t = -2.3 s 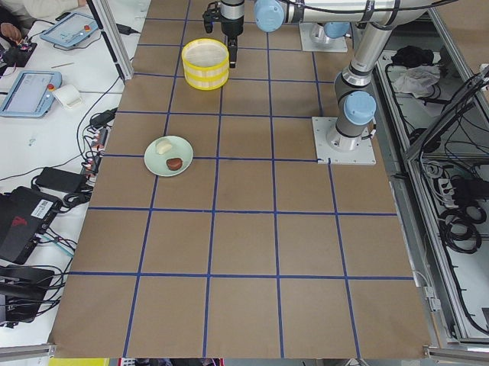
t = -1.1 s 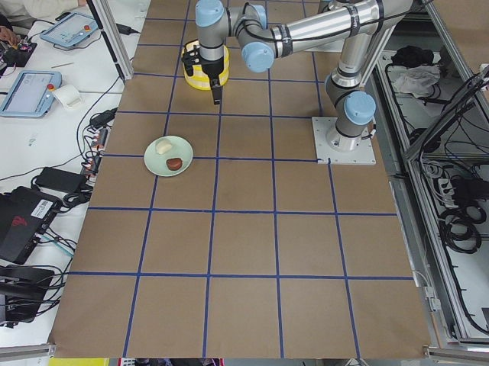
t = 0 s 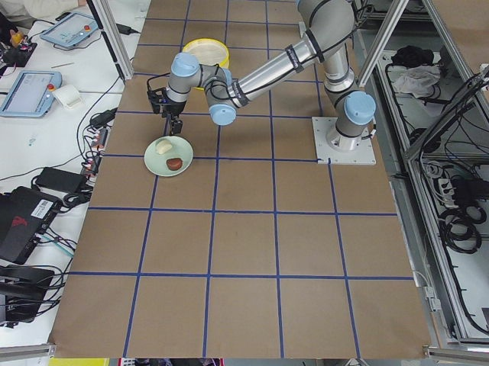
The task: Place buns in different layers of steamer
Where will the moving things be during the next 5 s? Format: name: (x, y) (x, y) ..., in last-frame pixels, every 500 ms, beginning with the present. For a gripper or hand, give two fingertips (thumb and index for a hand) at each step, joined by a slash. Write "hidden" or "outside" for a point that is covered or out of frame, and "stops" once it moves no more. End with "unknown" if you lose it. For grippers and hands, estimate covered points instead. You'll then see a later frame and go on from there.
white bun: (164, 147) (164, 147) (164, 147) (163, 147) (163, 146) (163, 145) (166, 134) (172, 118) (177, 102) (183, 86) (187, 85)
robot's left gripper: (172, 135)/(164, 118) (166, 144)/(159, 128) (170, 152)/(162, 137) (170, 155)/(161, 140) (168, 154)/(162, 143) (164, 148)/(163, 146) (166, 138)/(165, 136) (174, 118)/(173, 116) (180, 98)/(179, 97) (185, 86)/(184, 85) (189, 81)/(188, 80)

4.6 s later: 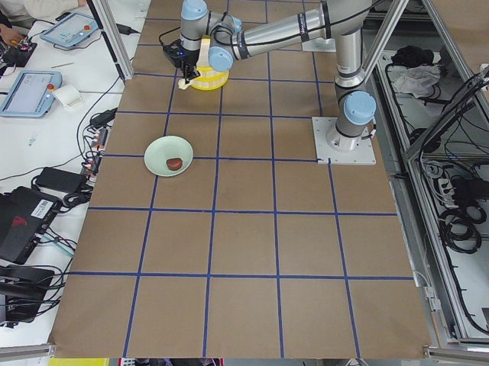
white bun: (184, 83) (187, 85) (191, 87) (194, 89) (197, 90) (199, 91) (201, 92) (200, 92) (200, 89) (202, 80) (205, 71)
yellow steamer layer: (206, 58) (206, 58) (206, 58) (205, 58) (205, 58) (205, 58) (205, 58) (205, 56) (206, 50) (208, 34) (209, 18)
robot's left gripper: (186, 85)/(185, 83) (189, 81)/(188, 80) (193, 86)/(192, 85) (197, 89)/(196, 88) (201, 92)/(200, 91) (202, 93)/(201, 91) (203, 93)/(201, 92) (202, 92)/(201, 91) (201, 90)/(200, 88) (203, 85)/(202, 83) (206, 73)/(206, 72)
robot's right gripper: outside outside outside (212, 12)/(215, 2) (206, 36)/(210, 27) (207, 47)/(211, 38) (208, 49)/(211, 41) (209, 49)/(210, 44) (210, 45)/(210, 44) (210, 35)/(210, 34) (211, 7)/(211, 7)

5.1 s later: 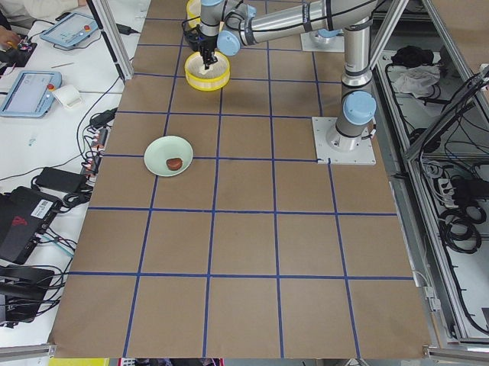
yellow steamer layer: (209, 15) (211, 13) (212, 10) (213, 8) (213, 9) (211, 11) (210, 15) (206, 35) (205, 47) (206, 54) (205, 56)
robot's left gripper: (206, 70)/(206, 69) (205, 62)/(204, 61) (206, 63)/(205, 61) (211, 69)/(206, 57) (213, 67)/(206, 53) (214, 62)/(207, 47) (208, 76)/(202, 62) (197, 111)/(192, 95) (185, 145)/(184, 128) (179, 162)/(181, 149) (181, 168)/(182, 155)
robot's right gripper: (211, 3)/(211, 2) outside outside outside outside outside (213, 2)/(213, 1) (212, 23)/(213, 22) (213, 41)/(214, 40) stops

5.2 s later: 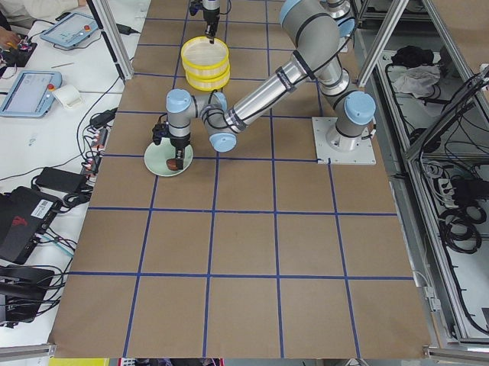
brown bun: (174, 163) (174, 163) (174, 163) (174, 163) (172, 151) (170, 137) (169, 122) (176, 91) (182, 61) (192, 53) (202, 50)
robot's left gripper: (180, 168)/(182, 156) (177, 169)/(178, 157) (176, 170)/(178, 156) (178, 170)/(180, 157) (177, 166)/(178, 162) (173, 153)/(174, 150) (173, 128)/(173, 125) (175, 108)/(175, 105) (182, 72)/(182, 70) (199, 47)/(199, 44) (206, 52)/(205, 43)
robot's right gripper: (212, 44)/(213, 43) (212, 44)/(212, 43) (212, 44)/(212, 44) (213, 45)/(213, 44) (213, 46)/(214, 45) (213, 46)/(214, 45) (212, 47)/(215, 43) (208, 43)/(214, 34) (214, 8)/outside outside outside

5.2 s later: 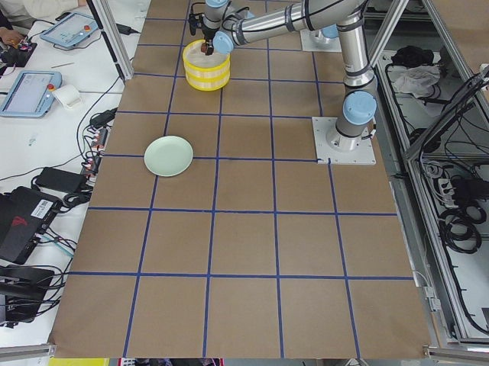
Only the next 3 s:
human hand: (17, 38)/(22, 40) (15, 39)/(20, 41) (14, 39)/(19, 41) (13, 40)/(18, 42) (11, 42)/(16, 44) stops
robot's left gripper: (208, 55)/(206, 41) (211, 59)/(209, 45) (210, 69)/(208, 54) (221, 70)/(217, 54) (231, 74)/(227, 59) (237, 73)/(235, 59) (240, 73)/(238, 59)
robot's right gripper: outside outside outside (219, 14)/(224, 4) (218, 29)/(224, 19) (217, 39)/(223, 29) (214, 37)/(219, 27)

